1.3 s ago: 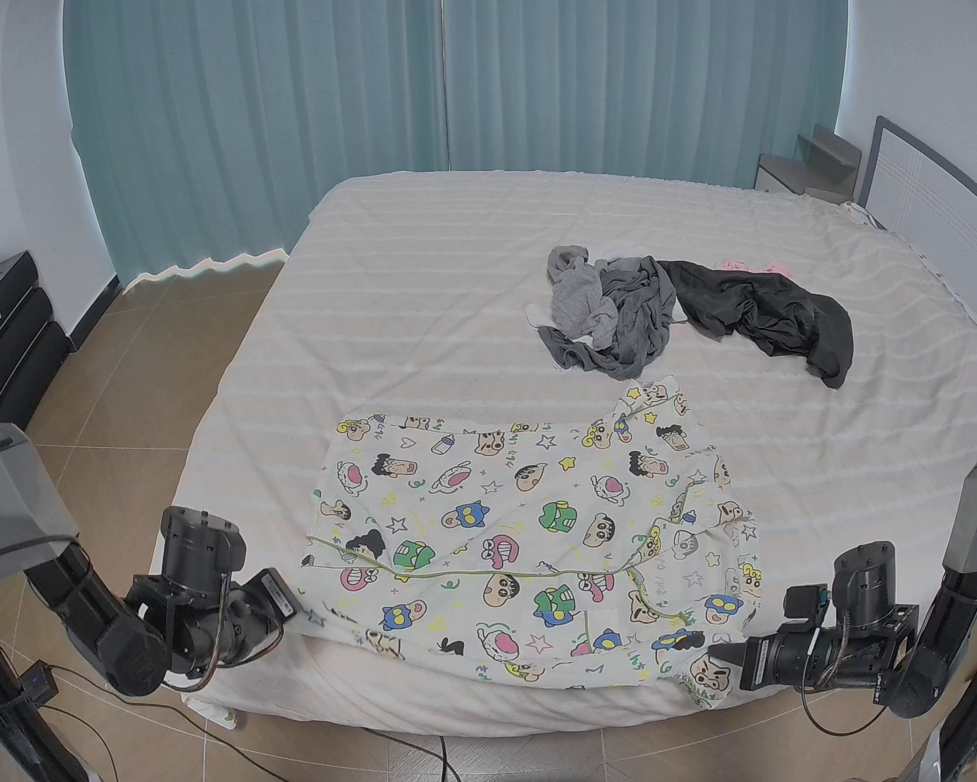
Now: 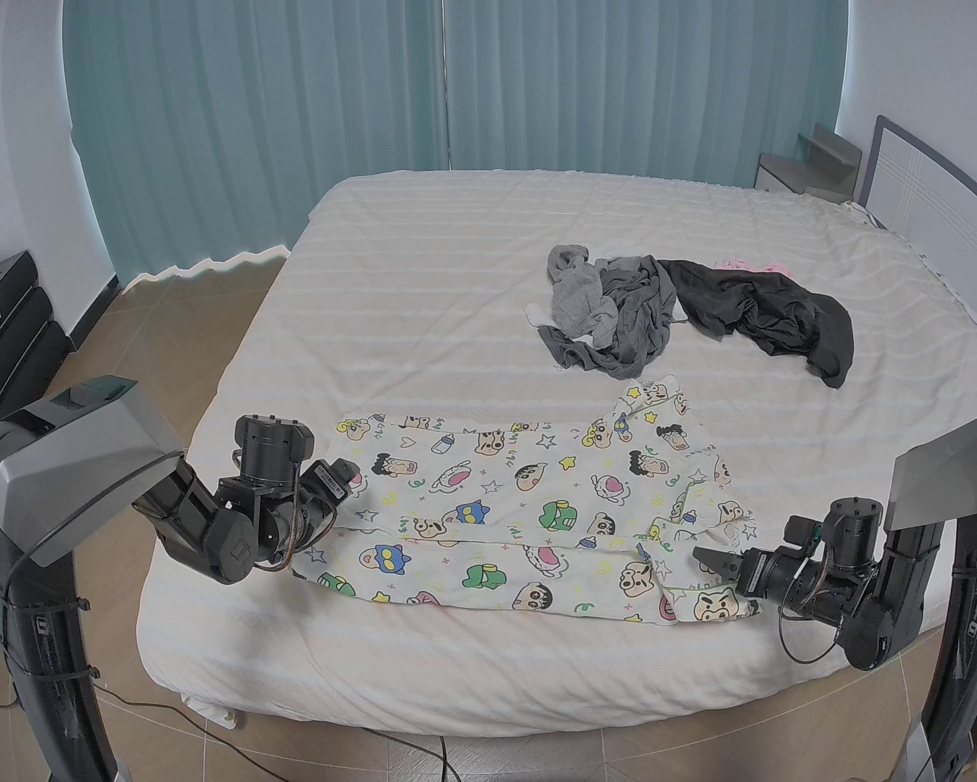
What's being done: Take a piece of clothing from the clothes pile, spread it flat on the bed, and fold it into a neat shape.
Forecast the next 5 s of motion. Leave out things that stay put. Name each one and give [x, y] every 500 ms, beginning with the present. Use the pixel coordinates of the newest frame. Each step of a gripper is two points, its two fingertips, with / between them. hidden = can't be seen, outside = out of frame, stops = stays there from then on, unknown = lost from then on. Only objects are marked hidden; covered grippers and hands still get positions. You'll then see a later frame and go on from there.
robot's left gripper: [305, 518]/[353, 471] [273, 501]/[317, 450] [247, 527]/[281, 463] [238, 586]/[280, 535] [264, 553]/[318, 552] [292, 556]/[326, 558] [307, 584]/[309, 584] [294, 586]/[297, 586] [270, 581]/[317, 579] [251, 484]/[306, 461] [304, 536]/[364, 497]
robot's right gripper: [697, 551]/[739, 557] [722, 529]/[763, 542] [731, 555]/[757, 596] [692, 595]/[724, 629] [679, 621]/[718, 648] [680, 626]/[718, 650] stops

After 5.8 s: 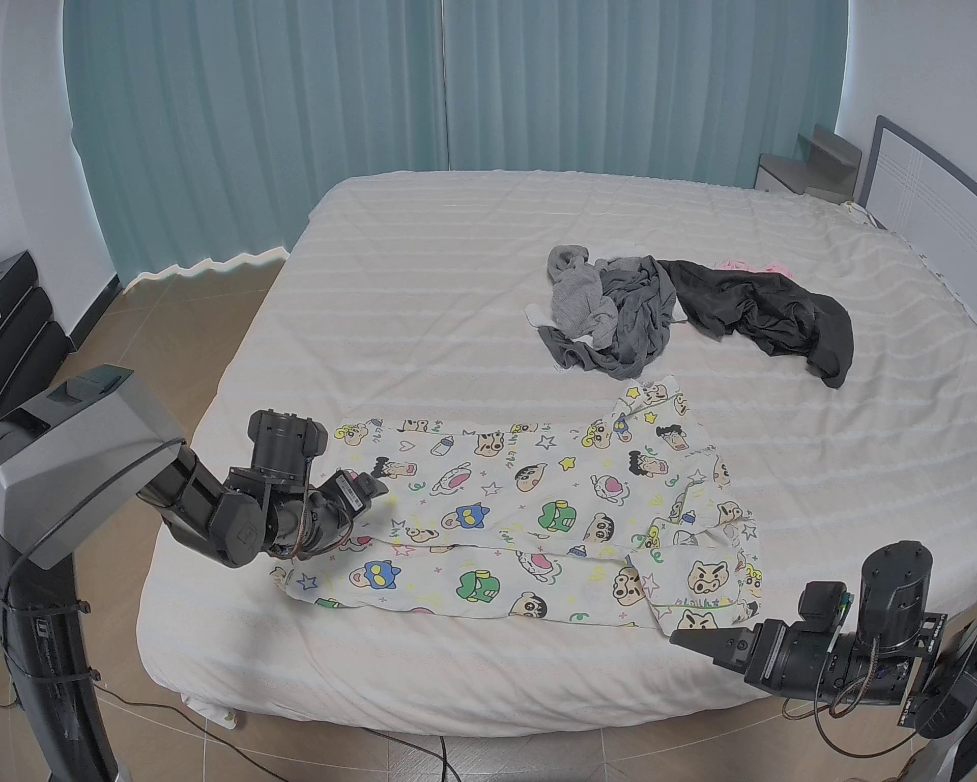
robot's left gripper: [331, 535]/[383, 492] [303, 451]/[345, 400] [262, 512]/[301, 454] [226, 590]/[251, 517] [225, 597]/[245, 524] [226, 601]/[247, 528] [227, 602]/[247, 530] [229, 606]/[250, 534] [232, 609]/[253, 539] stops
robot's right gripper: [675, 636]/[717, 659] [676, 636]/[719, 658] [667, 644]/[714, 667] [646, 638]/[702, 658] [634, 628]/[695, 645] [664, 608]/[669, 609] [681, 555]/[684, 556] [677, 540]/[680, 540] [698, 499]/[701, 500] [709, 572]/[712, 573] [704, 626]/[709, 627]

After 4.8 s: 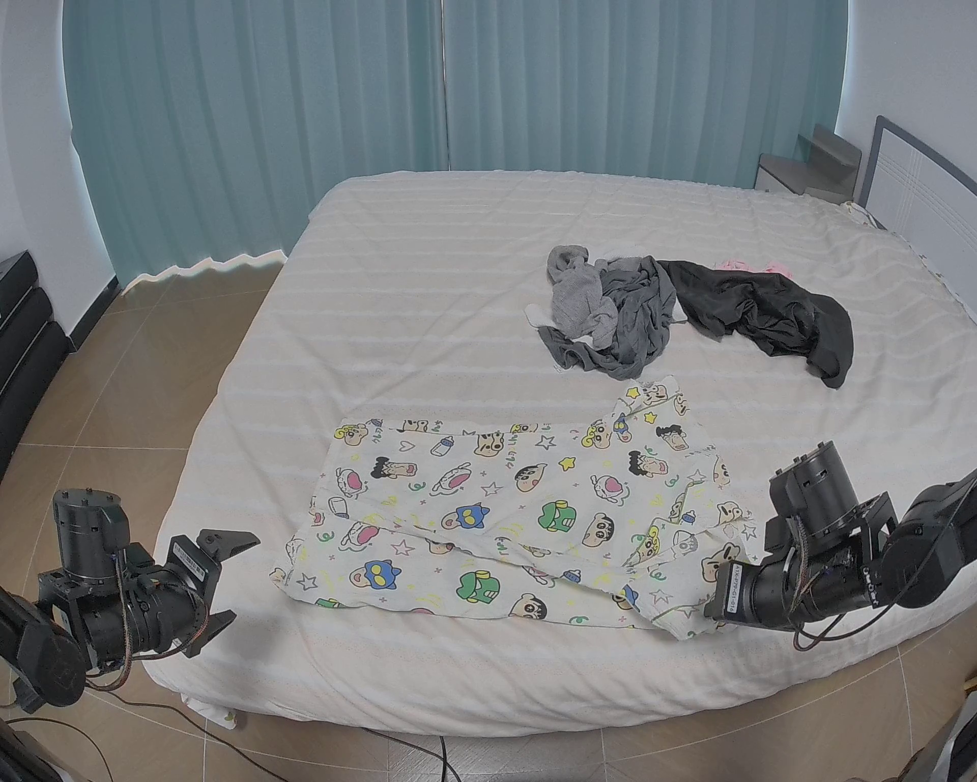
robot's right gripper: [707, 610]/[710, 610] [667, 618]/[729, 634] [707, 618]/[767, 632] [690, 611]/[748, 626] [674, 638]/[730, 663] [663, 595]/[717, 626] [688, 614]/[690, 615] [712, 569]/[714, 571] [731, 545]/[733, 547] [722, 528]/[724, 530] [713, 512]/[737, 553]

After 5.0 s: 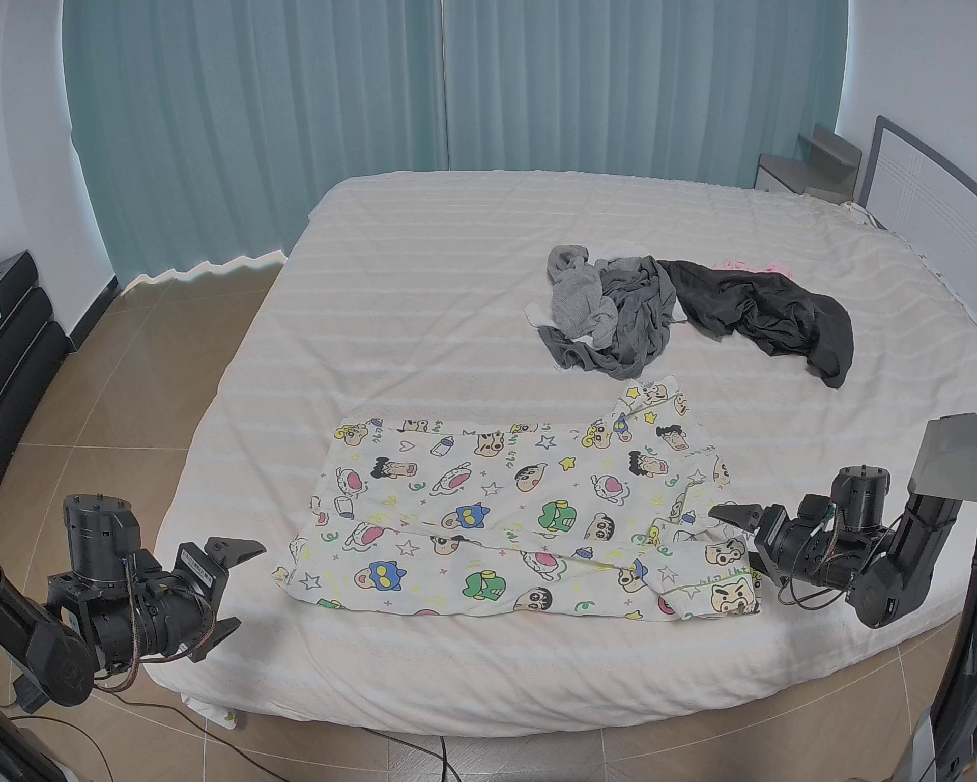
white cartoon-print shirt: [534, 519] [534, 520] [534, 521] [534, 521] [534, 521] [534, 521] [535, 545] [536, 583] [536, 597] stops
robot's left gripper: [238, 619]/[261, 550] [239, 620]/[262, 551] [239, 621]/[262, 552] [239, 621]/[263, 552] [241, 622]/[265, 554] [242, 620]/[266, 552] [251, 624]/[276, 557] [258, 630]/[285, 563] [258, 609]/[289, 546] [270, 500]/[327, 474] [300, 482]/[355, 472]
robot's right gripper: [713, 512]/[737, 553] [747, 489]/[768, 534] [697, 502]/[723, 550] [666, 522]/[695, 573] [670, 536]/[698, 585] [681, 513]/[705, 565] [717, 487]/[735, 539] [719, 485]/[737, 536] [714, 494]/[735, 542] [713, 499]/[736, 545] [694, 523]/[727, 560]

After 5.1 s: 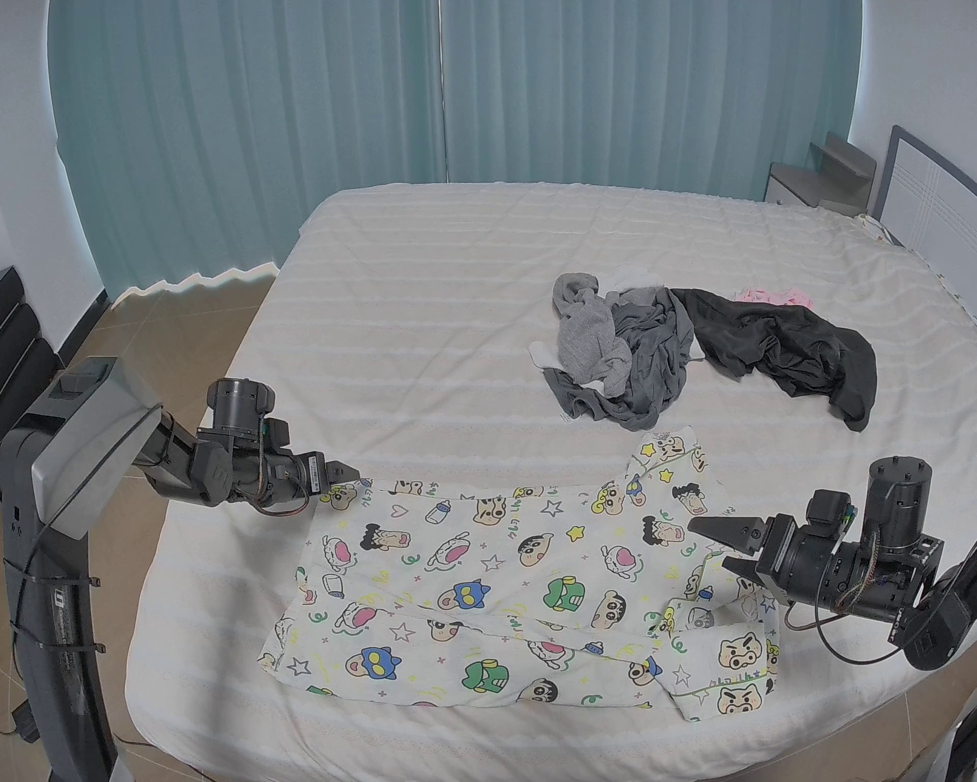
white cartoon-print shirt: [536, 597] [536, 608] [537, 631] [537, 637] [537, 637] [537, 636] [534, 632] [534, 632] [534, 631] [533, 629] [530, 622]
robot's left gripper: [302, 486]/[356, 477] [295, 475]/[348, 451] [293, 479]/[349, 467] [304, 508]/[360, 500] [330, 525]/[379, 516] [341, 513]/[343, 512] [325, 490]/[327, 489] [322, 491]/[325, 490] [322, 489]/[324, 488] [318, 484]/[321, 483] [307, 476]/[309, 475]
robot's right gripper: [692, 525]/[725, 562] [687, 532]/[721, 568] [686, 534]/[721, 570] [682, 541]/[717, 576] [680, 541]/[716, 576] [702, 495]/[741, 535] [697, 496]/[742, 518] [676, 502]/[721, 523] [682, 508]/[697, 516] [701, 506]/[703, 507] [708, 492]/[709, 493]

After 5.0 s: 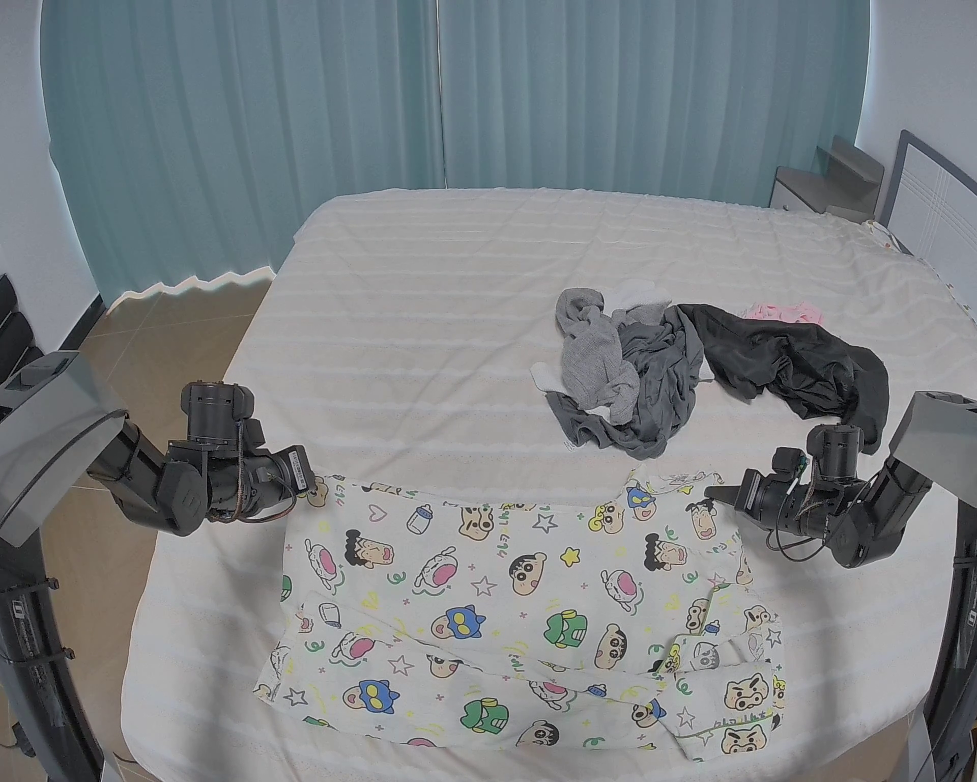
white cartoon-print shirt: [530, 622] [527, 617] [525, 619] [523, 631] [522, 650] [524, 668] stops
robot's left gripper: [307, 477]/[309, 476] [299, 472]/[301, 471] [290, 470]/[293, 469] [281, 489]/[284, 488] [276, 523]/[279, 523] [274, 585]/[277, 585] [276, 613]/[279, 613] [281, 628]/[283, 627] [246, 617]/[302, 608] [212, 597]/[237, 546] [221, 591]/[223, 525]
robot's right gripper: [708, 492]/[710, 493] [718, 487]/[719, 488] [725, 497]/[726, 498] [732, 528]/[733, 528] [737, 580]/[738, 579] [739, 622]/[740, 621] [738, 649]/[740, 648] [737, 671]/[738, 670] [730, 671]/[762, 651] [775, 619]/[799, 606] [730, 570]/[757, 578]

